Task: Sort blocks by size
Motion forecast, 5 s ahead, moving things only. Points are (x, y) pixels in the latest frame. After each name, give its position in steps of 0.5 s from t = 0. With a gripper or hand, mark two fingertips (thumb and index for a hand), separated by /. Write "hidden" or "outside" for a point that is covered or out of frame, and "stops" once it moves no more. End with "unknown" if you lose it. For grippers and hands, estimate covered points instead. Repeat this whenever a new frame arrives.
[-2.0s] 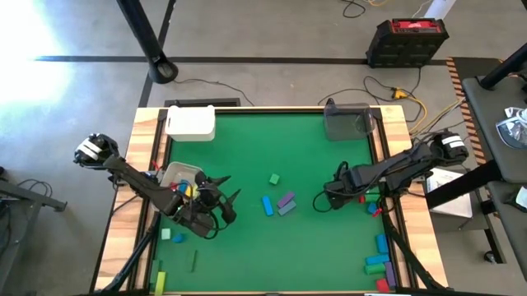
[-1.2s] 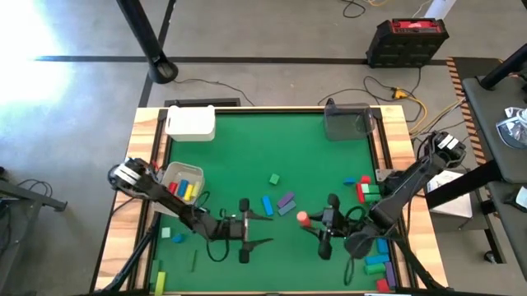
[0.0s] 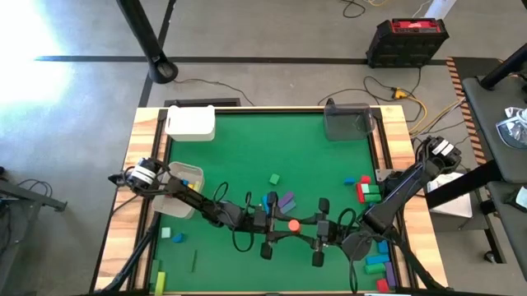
orange cylinder block: (294, 225) (253, 211) hidden hidden hidden (171, 206) (172, 206) hidden (173, 206) stops
left gripper: (297, 220)/(296, 234) (251, 205)/(256, 216) (190, 200)/(199, 207) (173, 197)/(181, 206) (172, 200)/(179, 207) (171, 200)/(178, 209) (171, 198)/(181, 211) (221, 187)/(235, 198) (267, 200)/(275, 215) stops
right gripper: (293, 220)/(292, 233) (303, 216)/(299, 232) (308, 215)/(303, 232) (309, 215)/(304, 233) (309, 216)/(305, 234) (309, 216)/(305, 234) (310, 216)/(306, 235) (332, 213)/(329, 229) (352, 225)/(348, 242) (370, 257)/(367, 274) (373, 260)/(371, 275)

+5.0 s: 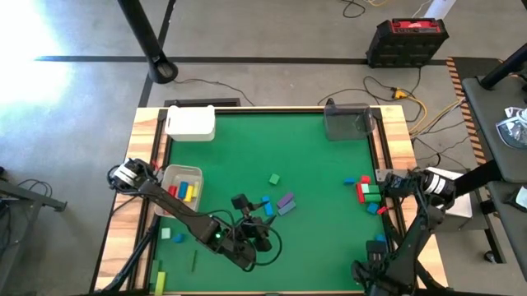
green cylinder block: hidden hidden hidden (316, 241) (310, 243) (298, 243) (297, 244) (276, 233) hidden hidden hidden
left gripper: (269, 201)/(276, 215) (268, 199)/(274, 214) (266, 215)/(272, 231) (266, 227)/(272, 244) (275, 226)/(281, 245) (295, 229)/(296, 250) (299, 237)/(300, 251) (276, 226)/(278, 239) (214, 197)/(219, 208) (196, 180)/(200, 192) (192, 177)/(197, 187)
right gripper: (373, 260)/(371, 275) (371, 262)/(371, 273) (340, 247)/(340, 258) (314, 235)/(314, 247) (305, 237)/(307, 250) (292, 237)/(296, 250) (291, 237)/(296, 251) (295, 221)/(296, 246) (298, 223)/(300, 246) (302, 225)/(303, 247) (303, 226)/(304, 247)

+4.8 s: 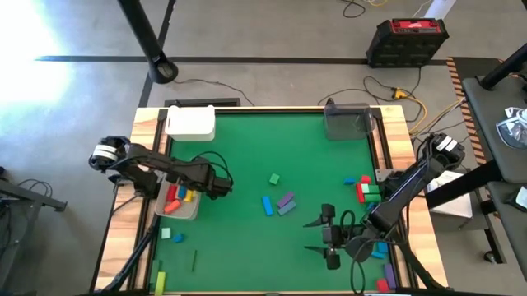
cart with cardboard boxes: hidden hidden hidden hidden (39, 270) (45, 251) (49, 237) (51, 224) (53, 209) (55, 193) (57, 175)
left gripper: (194, 177)/(197, 189) (189, 178)/(198, 185) (192, 177)/(203, 185) (229, 176)/(240, 187) (257, 175)/(267, 187) (271, 174)/(277, 184) (271, 174)/(277, 184) (270, 175)/(276, 186) (269, 176)/(276, 187) (269, 179)/(275, 191) (266, 193)/(270, 206)
right gripper: (302, 226)/(304, 247) (303, 226)/(305, 247) (306, 225)/(307, 248) (328, 219)/(327, 238) (348, 217)/(346, 234) (366, 222)/(364, 238) (372, 222)/(369, 239) (377, 228)/(373, 246) (380, 233)/(378, 251) (381, 234)/(382, 252) (370, 234)/(371, 252)
human hand: outside outside (18, 294)/(35, 294) (29, 260)/(45, 262) (43, 222)/(57, 225) (61, 178)/(73, 182) (67, 143)/(79, 147) (73, 118)/(84, 123) (74, 93)/(86, 99) (71, 68)/(83, 74) (67, 44)/(79, 51)

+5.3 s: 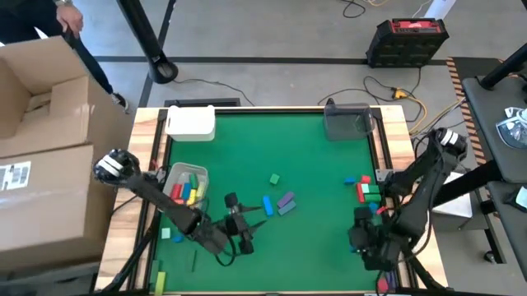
blue cylinder block: (355, 244) (313, 239) (303, 230) (300, 224) (300, 225) (291, 224) (275, 202) hidden hidden hidden (194, 183)
cart with cardboard boxes: (58, 160) (58, 141) (58, 129) (58, 124) (56, 118) (54, 115) (52, 112) (50, 109) (48, 106) (46, 104) (43, 102)
left gripper: (262, 207)/(267, 220) (279, 217)/(282, 230) (300, 218)/(300, 234) (302, 224)/(303, 233) (304, 226)/(301, 233) (295, 221)/(293, 230) (271, 201)/(280, 208) (240, 184)/(249, 190) (214, 181)/(222, 188) (194, 179)/(199, 187) (192, 178)/(195, 187)
right gripper: (352, 234)/(355, 252) (310, 228)/(313, 250) (300, 220)/(303, 242) (297, 215)/(301, 235) (296, 215)/(300, 238) (305, 214)/(310, 236) (318, 212)/(319, 231) (314, 206)/(315, 225) (309, 201)/(310, 219) (305, 197)/(306, 215) (306, 203)/(308, 220)
human hand: (64, 30)/(77, 37) (52, 12)/(63, 18) (43, 2)/(52, 8) outside outside outside outside outside outside outside outside

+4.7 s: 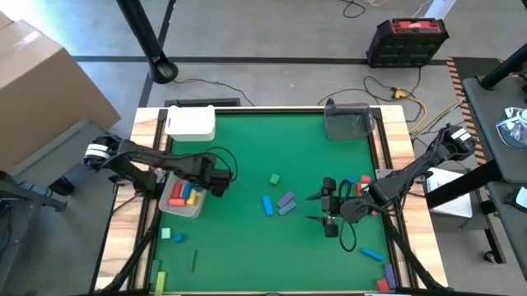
blue cylinder block: (196, 184) (192, 183) (189, 183) stops
blue block: (186, 191) (184, 189) (183, 189) hidden (192, 180) hidden hidden (192, 180) stops
pale yellow block: (200, 189) (198, 187) (197, 186) hidden hidden hidden (199, 178) stops
left gripper: (194, 179)/(198, 188) (191, 178)/(193, 187) (188, 178)/(189, 187) (183, 174)/(185, 185) (185, 169)/(189, 181) (204, 178)/(211, 193) (221, 185)/(231, 203) (225, 190)/(236, 207) (227, 192)/(236, 209) (229, 194)/(238, 212) (245, 204)/(253, 222)
right gripper: (306, 199)/(306, 216) (307, 206)/(309, 222) (309, 207)/(310, 224) (309, 207)/(310, 224) (327, 195)/(324, 215) (348, 191)/(347, 210) (367, 189)/(367, 207) (371, 190)/(371, 206) (371, 192)/(371, 203) (366, 195)/(366, 206) (341, 207)/(341, 219)

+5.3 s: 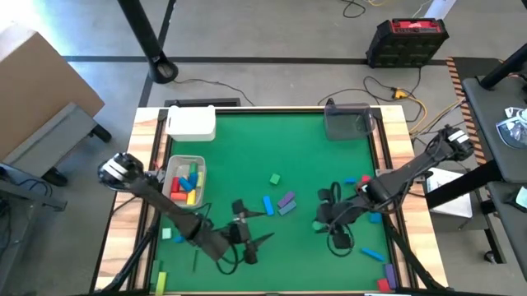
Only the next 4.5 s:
green cylinder block: (320, 224) (310, 218) (308, 217) (294, 214) (273, 210) hidden hidden (179, 170) hidden (179, 170)
left gripper: (267, 214)/(274, 233) (290, 210)/(296, 231) (301, 209)/(303, 227) (291, 209)/(293, 221) (245, 188)/(249, 201) (199, 163)/(206, 175) (190, 163)/(198, 173) (180, 164)/(189, 172) (182, 171)/(191, 184) (188, 222)/(189, 239)
right gripper: (315, 220)/(316, 232) (302, 213)/(304, 225) (298, 211)/(301, 224) (301, 210)/(304, 225) (308, 207)/(310, 225) (313, 207)/(315, 224) stops

